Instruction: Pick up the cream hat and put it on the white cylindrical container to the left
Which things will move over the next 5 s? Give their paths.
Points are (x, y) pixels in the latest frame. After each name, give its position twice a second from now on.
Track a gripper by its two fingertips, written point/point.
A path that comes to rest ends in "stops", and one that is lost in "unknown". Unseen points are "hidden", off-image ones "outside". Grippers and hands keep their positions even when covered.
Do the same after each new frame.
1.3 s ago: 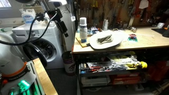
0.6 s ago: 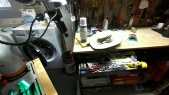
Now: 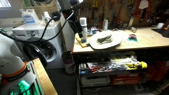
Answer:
cream hat: (106, 40) (106, 40) (106, 40) (106, 40) (106, 40) (106, 40) (106, 39) (107, 39) (107, 34) (108, 28) (107, 20)
gripper: (81, 37)/(76, 34) (99, 39)/(91, 35) (102, 41)/(95, 37) (104, 42)/(98, 36) (107, 40)/(101, 35) (110, 40)/(105, 37) (110, 40)/(108, 39) (111, 38)/(110, 38) (110, 32)/(110, 31) (110, 23)/(110, 23) (108, 15)/(107, 15)

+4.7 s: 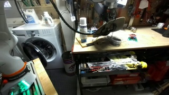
cream hat: (109, 25) (106, 18) (100, 14) (94, 12) (88, 9) (85, 12) (85, 18) (84, 22) (83, 25) stops
gripper: (109, 21)/(109, 21) (107, 12)/(107, 11) (105, 1)/(105, 1) outside (90, 0)/outside (90, 5)/(89, 5) (89, 12)/(89, 12) (89, 18)/(89, 17) (91, 22)/(90, 15) (95, 25)/(92, 15) (92, 21)/(89, 12)

